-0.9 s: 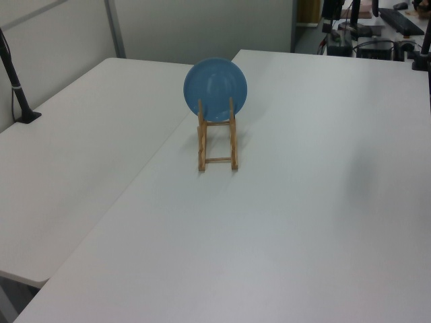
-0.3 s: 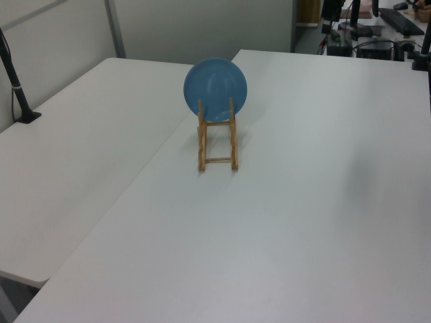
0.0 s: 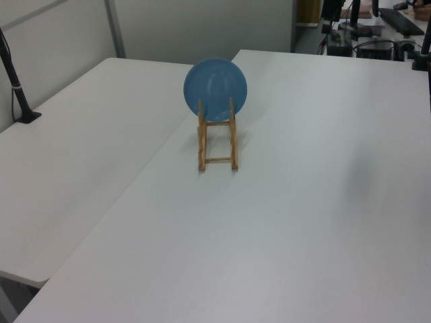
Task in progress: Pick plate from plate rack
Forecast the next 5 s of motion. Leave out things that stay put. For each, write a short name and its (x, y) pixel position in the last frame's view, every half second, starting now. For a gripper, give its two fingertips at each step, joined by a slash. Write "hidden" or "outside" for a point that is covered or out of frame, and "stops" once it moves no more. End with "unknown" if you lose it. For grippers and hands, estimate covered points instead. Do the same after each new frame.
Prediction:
blue plate: (215, 90) (215, 90) (215, 90) (215, 90) (215, 90) (215, 89) (217, 88) (210, 82) (207, 71) (218, 59) (274, 64)
gripper: (335, 21)/(326, 33) (332, 23)/(327, 34) (313, 8)/(308, 21) (276, 24)/(261, 36) (259, 52)/(239, 62) (251, 60)/(232, 67) (244, 66)/(235, 70) (239, 68)/(236, 69) (237, 61)/(235, 62) (245, 42)/(243, 43) (295, 46)/(294, 47)

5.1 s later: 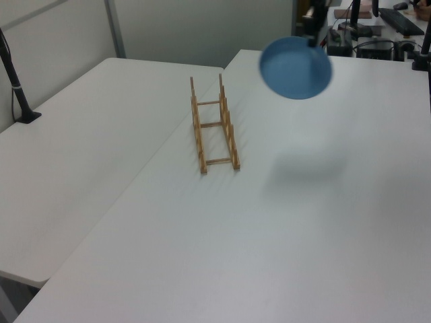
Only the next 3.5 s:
blue plate: (296, 68) (340, 96) (327, 137) (320, 144) stops
gripper: (315, 46)/(314, 47) (342, 75)/(342, 76) (333, 114)/(333, 115) (327, 125)/(326, 126) (320, 92)/(309, 101) (344, 24)/(327, 30) (361, 10)/(345, 14) (335, 14)/(323, 21)

